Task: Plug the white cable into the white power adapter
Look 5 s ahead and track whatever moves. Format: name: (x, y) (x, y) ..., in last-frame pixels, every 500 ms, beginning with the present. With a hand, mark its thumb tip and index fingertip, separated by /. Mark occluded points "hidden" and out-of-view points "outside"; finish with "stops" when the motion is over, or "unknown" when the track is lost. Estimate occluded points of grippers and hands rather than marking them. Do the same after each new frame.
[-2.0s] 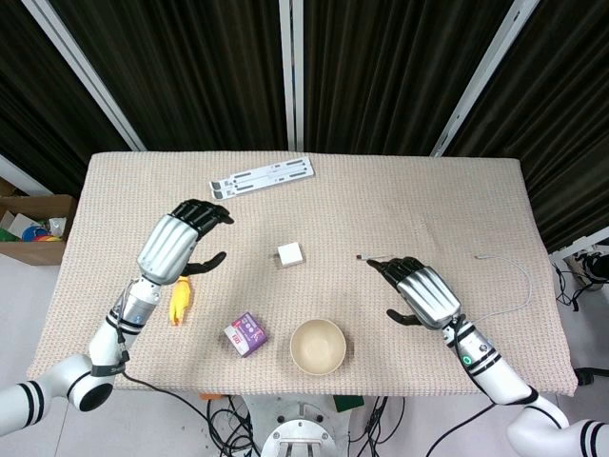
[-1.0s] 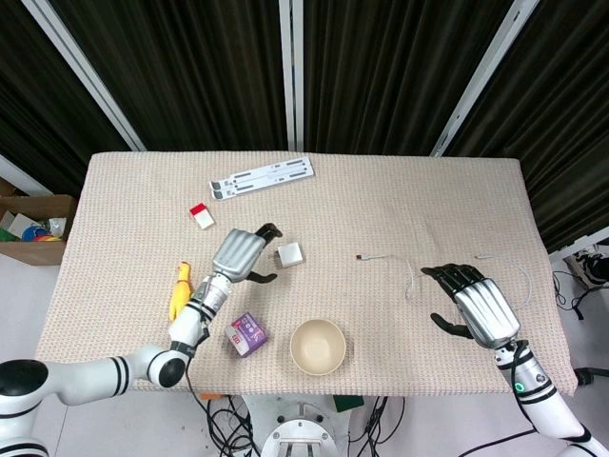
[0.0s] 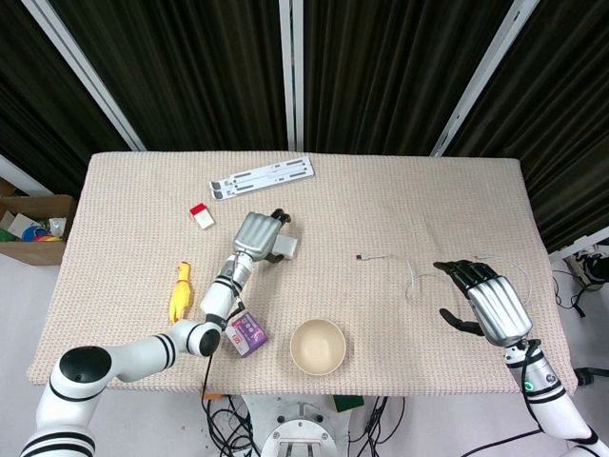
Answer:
white power adapter: (284, 247) (284, 247) (284, 246) (285, 244) (267, 244) (251, 249) stops
left robot hand: (283, 257)/(290, 220) (280, 260)/(287, 232) (283, 257)/(288, 231) (285, 255)/(287, 231) (268, 256)/(269, 231) (252, 262)/(252, 236) stops
right robot hand: (441, 310)/(434, 264) (442, 311)/(437, 265) (444, 310)/(439, 264) (445, 309)/(441, 264) (412, 280)/(403, 245) (383, 257)/(374, 236) (371, 260)/(365, 244) (365, 261)/(360, 249) (364, 260)/(360, 251) (363, 259)/(360, 250) (361, 252)/(358, 242)

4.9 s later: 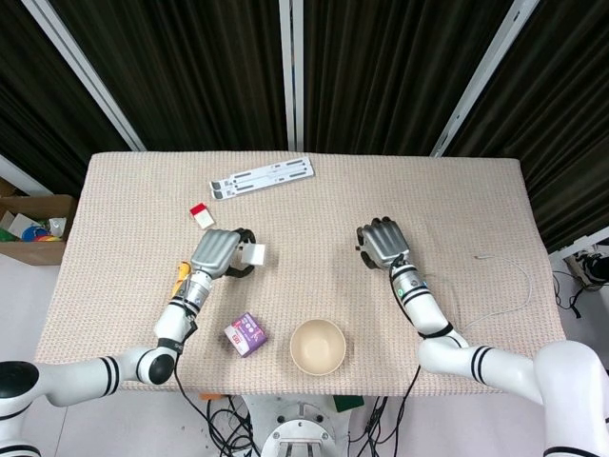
white power adapter: (252, 253) (251, 237) (257, 231) (267, 228) stops
white USB cable: (454, 288) (451, 286) (444, 284) (432, 283) (425, 282) (422, 282) stops
left robot hand: (253, 267)/(254, 242) (252, 250)/(253, 225) (259, 244)/(258, 218) (268, 242)/(268, 216) (272, 241)/(271, 216) (272, 243)/(271, 217) stops
right robot hand: (363, 253)/(360, 244) (355, 245)/(352, 234) (340, 241)/(336, 230) (314, 238)/(310, 226) (302, 236)/(297, 225) (294, 235)/(289, 225) (291, 236)/(286, 226) (289, 236)/(285, 226) (288, 235)/(282, 225) stops

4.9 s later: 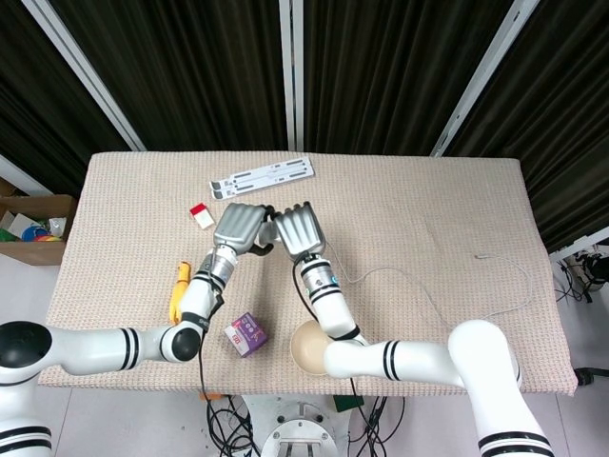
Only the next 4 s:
white power adapter: (269, 232) (266, 231) (268, 233) (269, 233) (266, 234) (264, 239) (258, 244) (257, 249) (257, 249)
left robot hand: (272, 247)/(273, 218) (269, 245)/(271, 218) (271, 247)/(274, 219) (272, 248)/(275, 220) (268, 248)/(270, 221) (266, 252)/(269, 226) (259, 256)/(264, 229) (187, 246)/(191, 209) (89, 287)/(87, 248)
right robot hand: (284, 236)/(278, 226) (291, 235)/(286, 223) (290, 235)/(285, 223) (289, 236)/(285, 224) (300, 241)/(289, 212) (308, 267)/(285, 214) (349, 264)/(339, 202) (435, 262)/(440, 197) (482, 298)/(496, 234)

